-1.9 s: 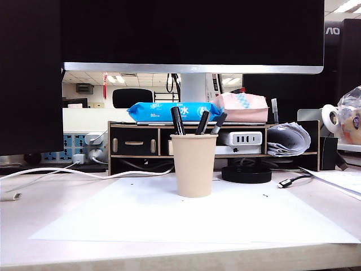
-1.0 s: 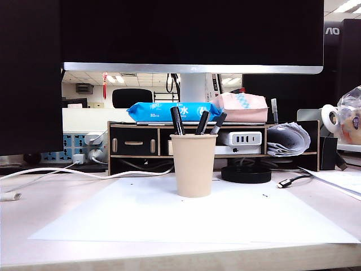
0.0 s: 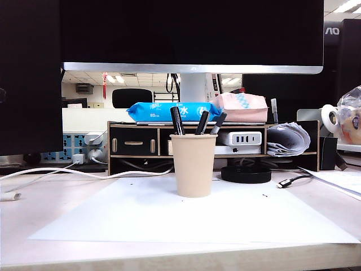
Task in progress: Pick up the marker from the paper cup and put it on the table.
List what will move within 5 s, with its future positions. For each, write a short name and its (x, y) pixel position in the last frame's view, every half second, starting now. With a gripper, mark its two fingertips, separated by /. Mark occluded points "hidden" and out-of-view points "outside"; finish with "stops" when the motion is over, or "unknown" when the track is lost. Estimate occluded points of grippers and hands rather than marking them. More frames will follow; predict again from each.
robot's right gripper: outside outside outside outside (245, 22)/(246, 23) (171, 83)/(172, 84) (167, 104)/(177, 105) (166, 101)/(182, 102) (164, 98)/(182, 99) (166, 108)/(183, 108) (167, 110)/(180, 111)

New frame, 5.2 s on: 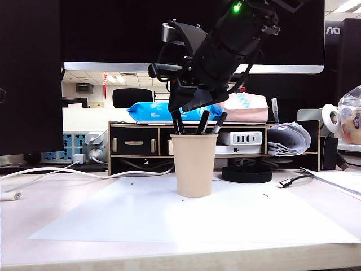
thick black marker: (184, 148) (184, 148) (184, 148) (184, 148) (185, 148) (188, 147) (188, 143) (186, 123) (180, 88) (165, 67) (156, 93)
robot's right gripper: (169, 111)/(182, 111) (172, 111)/(180, 111) (170, 106)/(180, 107) (168, 114)/(181, 114) (171, 110)/(179, 110) (172, 111)/(178, 111) (171, 109)/(177, 109) (172, 87)/(178, 87) (177, 48)/(183, 49) (145, 10)/(151, 13) (125, 55)/(132, 58)

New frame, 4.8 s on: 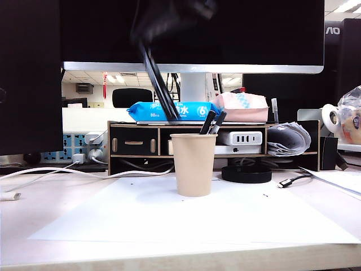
thick black marker: (157, 81) (153, 113) (154, 134) (168, 153) (173, 173) (177, 179) (177, 180) (176, 190) stops
robot's right gripper: (133, 38)/(140, 40) (112, 78)/(118, 80) (114, 109)/(120, 110) (126, 130)/(131, 131) (131, 154)/(136, 154) (136, 159)/(142, 159) (134, 158)/(141, 158) (134, 158)/(142, 157) (129, 152)/(135, 151) (122, 78)/(122, 78) outside

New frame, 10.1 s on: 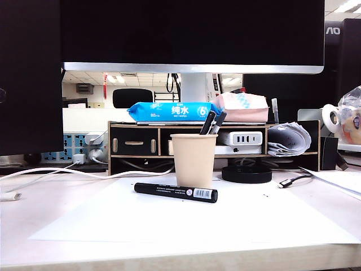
robot's left gripper: (1, 95)/(1, 95) (1, 95)/(1, 95) (1, 95)/(1, 95) (1, 95)/(1, 95) (1, 95)/(1, 95) (1, 95)/(1, 95) outside outside outside outside outside

